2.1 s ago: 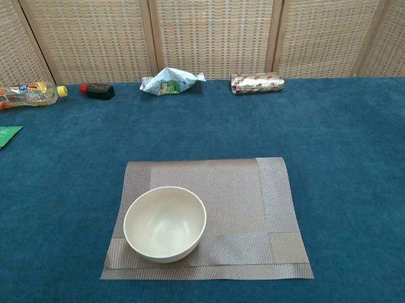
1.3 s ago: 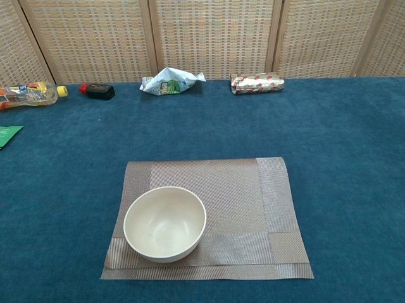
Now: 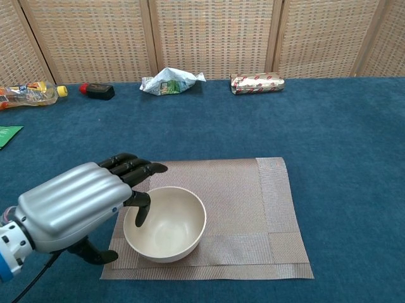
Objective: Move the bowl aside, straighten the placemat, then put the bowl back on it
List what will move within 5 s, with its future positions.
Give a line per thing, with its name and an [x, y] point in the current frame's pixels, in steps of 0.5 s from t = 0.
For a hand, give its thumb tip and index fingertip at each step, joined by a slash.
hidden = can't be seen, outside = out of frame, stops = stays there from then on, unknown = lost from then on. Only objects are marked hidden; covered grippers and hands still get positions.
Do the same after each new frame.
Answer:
cream bowl: [165, 224] [168, 214] [127, 170] [61, 114] [30, 114] [16, 134] [14, 152] stops
left robot hand: [116, 255]/[139, 225] [136, 245]/[143, 233] [106, 202]/[105, 194] [48, 144]/[44, 135] [18, 140]/[14, 131] [0, 159]/[0, 150] [0, 173]/[0, 163] [0, 151]/[6, 117] [18, 164]/[29, 131] [60, 225]/[79, 201] [87, 261]/[105, 241]

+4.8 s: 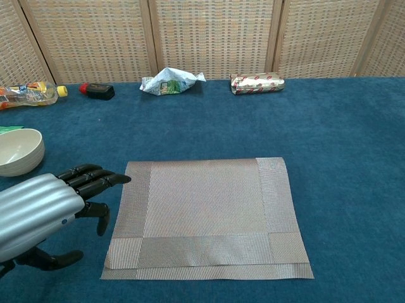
beige woven placemat: [206, 217] [206, 217] [207, 216] [208, 215] [209, 214] [206, 213] [201, 200] [198, 174] [197, 179] stops
left robot hand: [81, 254]/[100, 234] [96, 268]/[111, 250] [108, 267]/[120, 251] [117, 261]/[125, 251] [120, 249]/[123, 246] [118, 200]/[122, 197] [113, 100]/[116, 94] [106, 83]/[117, 66] [85, 85]/[101, 37] outside outside

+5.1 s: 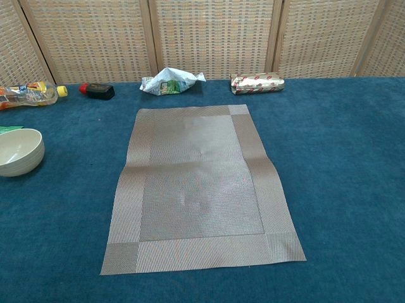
right robot hand: outside [390, 207]/[341, 104] [312, 243]/[266, 148] [298, 256]/[258, 171] [294, 263]/[256, 183] [286, 255]/[255, 183] [279, 238]/[256, 187] [279, 234]/[264, 208] [278, 225]/[274, 217] [286, 225]/[282, 220] [304, 227]/[299, 221]

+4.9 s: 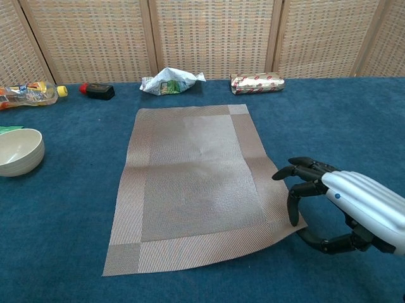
beige woven placemat: [201, 181] [213, 185] [257, 183] [296, 182] [303, 184] stops
left robot hand: outside outside outside outside outside outside [57, 130]/[87, 66] [120, 149]/[153, 100] [149, 169]/[184, 129] [166, 165]/[197, 130] [187, 163]/[213, 138]
right robot hand: [299, 230]/[294, 224] [324, 214]/[320, 207] [377, 171]/[375, 164] outside outside outside outside outside outside outside outside

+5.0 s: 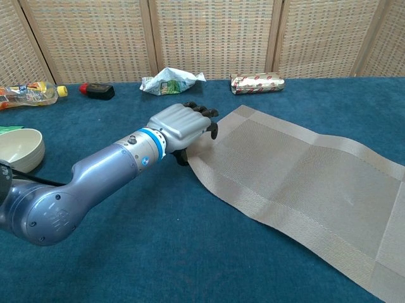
beige woven placemat: [303, 184] [305, 184] [291, 186] [254, 193] [240, 210] [239, 217] [238, 221] stops
left robot hand: [187, 163]/[213, 138] [201, 156]/[206, 150] [184, 158]/[190, 151] [142, 178]/[150, 171] [123, 230]/[132, 222] [123, 257]/[133, 250] [113, 267]/[147, 235] [69, 237]/[130, 172] [0, 174]/[42, 112] outside [0, 177]/[0, 154]

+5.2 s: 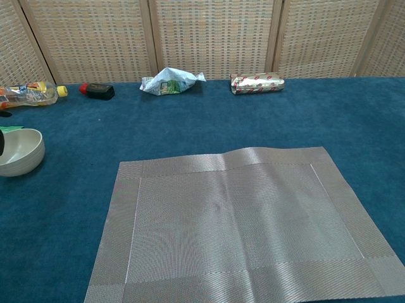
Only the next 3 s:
cream bowl: [13, 152] [17, 140] [43, 134] [128, 146] [197, 184] [219, 200] [211, 196]
left robot hand: [0, 177]/[0, 154] [9, 166]/[1, 155] [34, 161]/[27, 151] [113, 176]/[109, 166] [174, 210]/[180, 200] [192, 227]/[226, 191] [120, 172]/[156, 118]

